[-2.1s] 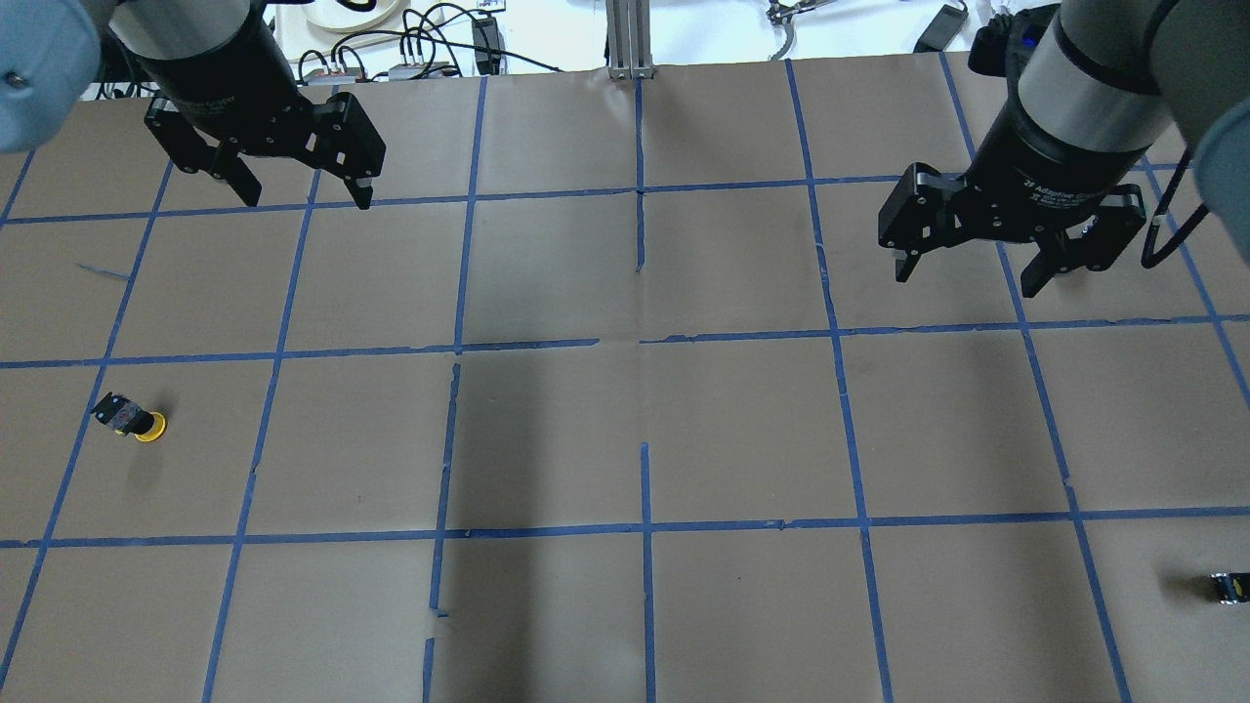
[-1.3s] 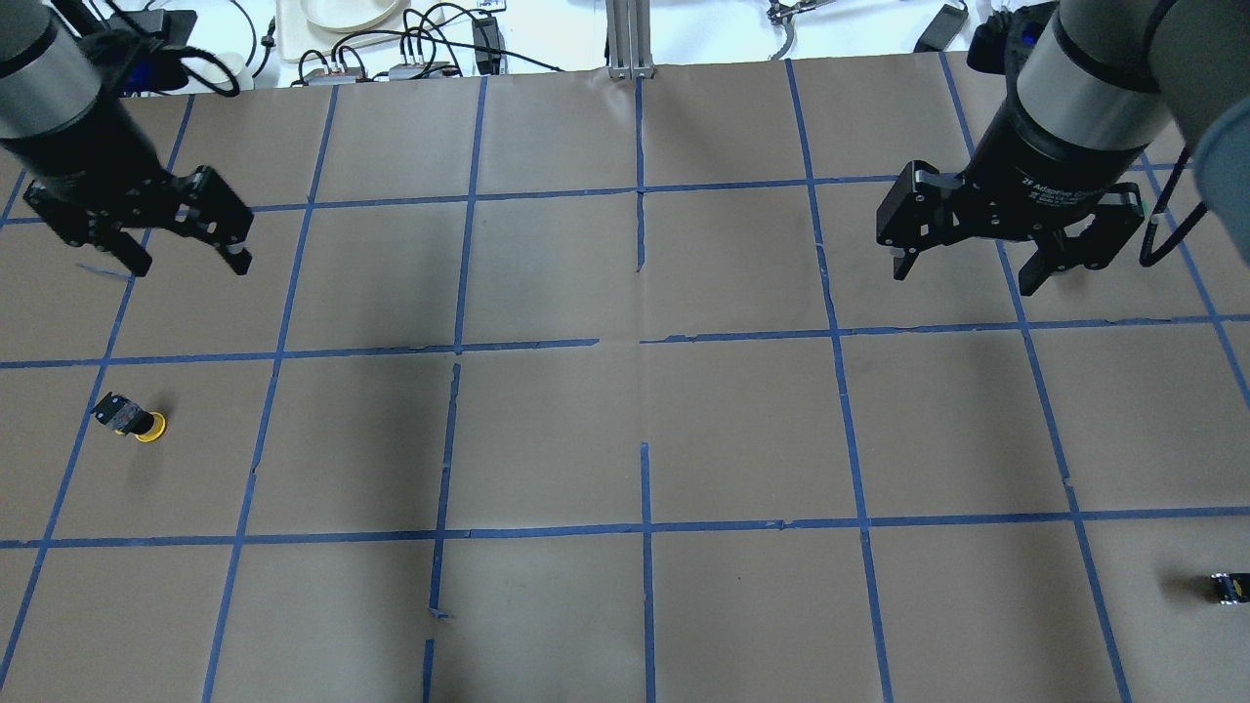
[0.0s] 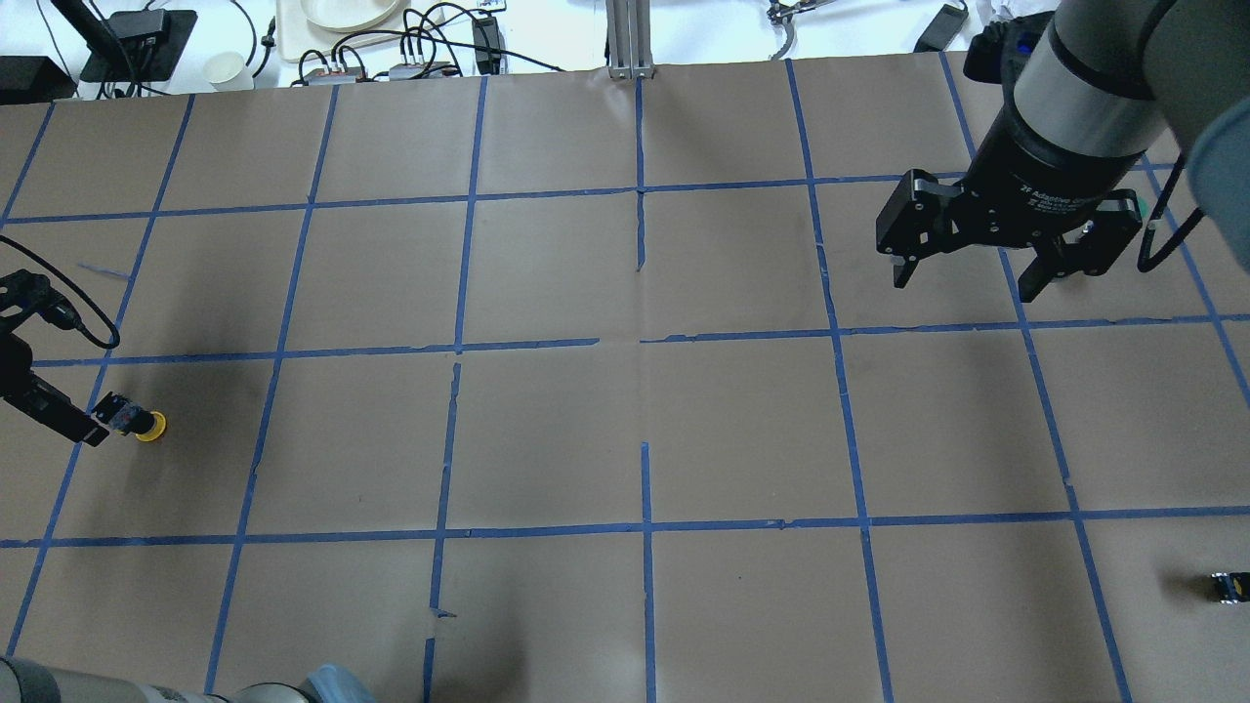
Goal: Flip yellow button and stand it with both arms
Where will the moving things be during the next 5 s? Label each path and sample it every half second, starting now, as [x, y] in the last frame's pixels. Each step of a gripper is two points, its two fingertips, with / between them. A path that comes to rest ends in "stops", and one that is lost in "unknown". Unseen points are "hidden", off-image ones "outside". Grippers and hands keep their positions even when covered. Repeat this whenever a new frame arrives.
yellow push button: [129, 418] [129, 418] [129, 418] [129, 418] [140, 399] [232, 314] [386, 218] [567, 150] [685, 82] [709, 65] [718, 56]
robot's left gripper: [54, 403]/[99, 437] [80, 402]/[113, 443] [89, 395]/[115, 432] [102, 399]/[121, 426] [107, 391]/[119, 407] [195, 302]/[208, 316] [370, 192]/[390, 196] [531, 148]/[550, 135] [643, 96]/[659, 65] [671, 79]/[682, 42] [676, 73]/[684, 35]
robot's right gripper: [905, 283]/[1020, 297] [906, 285]/[1020, 299] [905, 286]/[1019, 300] [906, 283]/[1019, 296] [906, 280]/[1019, 294] [904, 280]/[1018, 295] [845, 232]/[945, 280] [792, 135]/[857, 228] [764, 68]/[805, 177] [748, 3]/[772, 117] [747, 3]/[770, 117]

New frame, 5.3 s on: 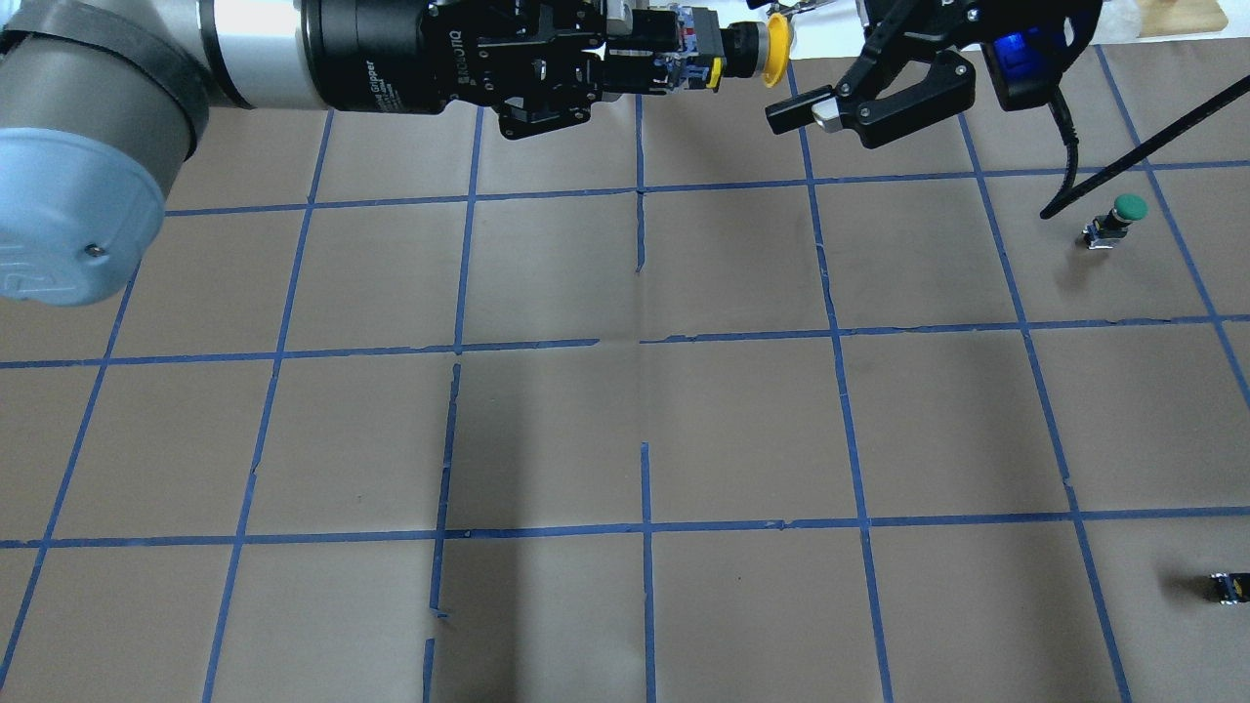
yellow push button: [725, 51] [725, 51] [725, 52] [733, 58] [774, 87] [841, 135] [988, 226] [1074, 260] [1145, 283] [1174, 307] [1175, 332]
robot's left gripper: [676, 74]/[684, 35] [676, 74]/[684, 36] [675, 74]/[684, 37] [675, 76]/[684, 38] [648, 101]/outside [611, 102]/[650, 4] [567, 138]/[627, 71] [419, 190]/[501, 170] [292, 211]/[389, 214] [271, 228]/[370, 234] [265, 224]/[364, 230]
robot's right gripper: [746, 6]/[770, 122] [743, 14]/[764, 119] [738, 28]/[755, 115] [733, 51]/[744, 102] [753, 46]/[763, 97] [846, 119]/[866, 169] [980, 208]/[1016, 239] [1064, 242]/[1100, 243] [1124, 266]/[1153, 254] [1180, 292]/[1216, 286] [1174, 323]/[1212, 318]

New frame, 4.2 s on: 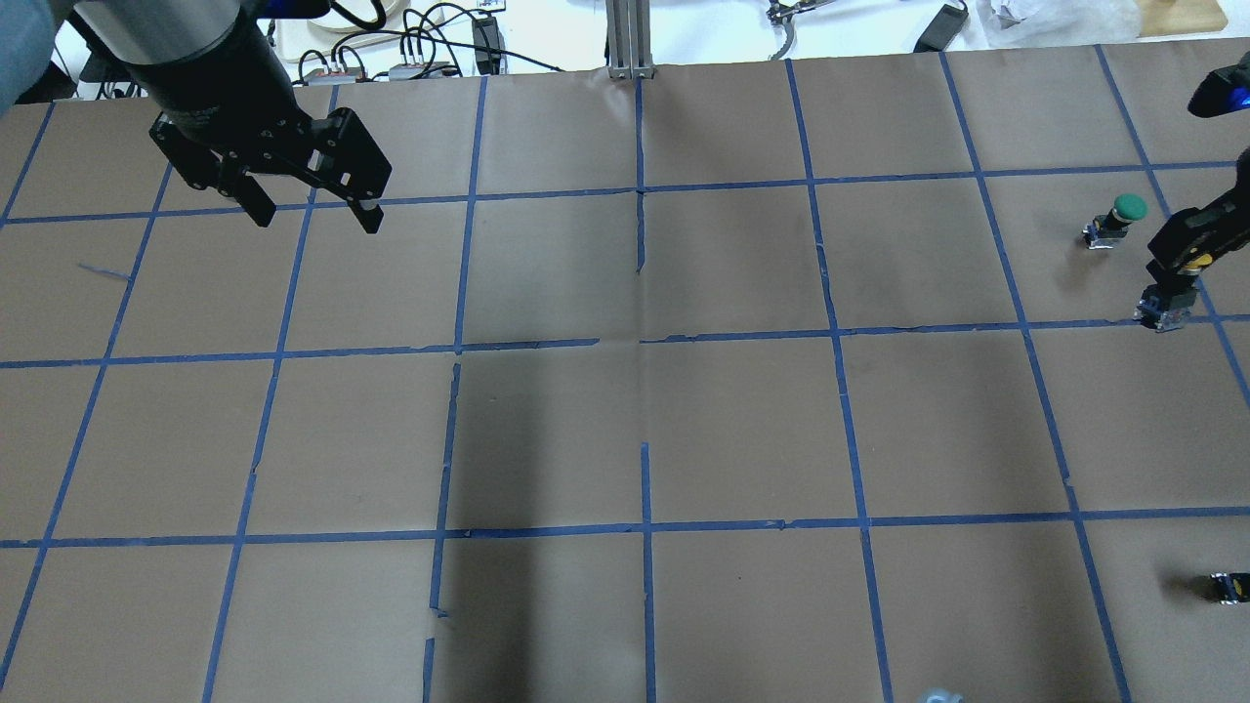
yellow push button: [1174, 293] [1174, 318] [1175, 342] [1176, 367] [1173, 375] stops
robot's left gripper: [275, 220]/[374, 225] [268, 228]/[367, 233] [264, 223]/[363, 229] [263, 222]/[362, 227] [261, 216]/[360, 221] [259, 213]/[359, 218] [257, 211]/[357, 217] [253, 208]/[354, 214] [250, 207]/[351, 213] [229, 206]/[331, 209] [223, 207]/[325, 209]
robot's right gripper: [1154, 277]/[1187, 268] [1184, 305]/[1221, 300] [1169, 333]/[1206, 328] [1170, 348]/[1206, 346] [1165, 357]/[1201, 355] [1158, 364]/[1195, 363] [1147, 363]/[1228, 361] [1196, 333]/outside [1222, 247]/outside [1025, 226]/[1144, 231] [909, 285]/[1023, 283]

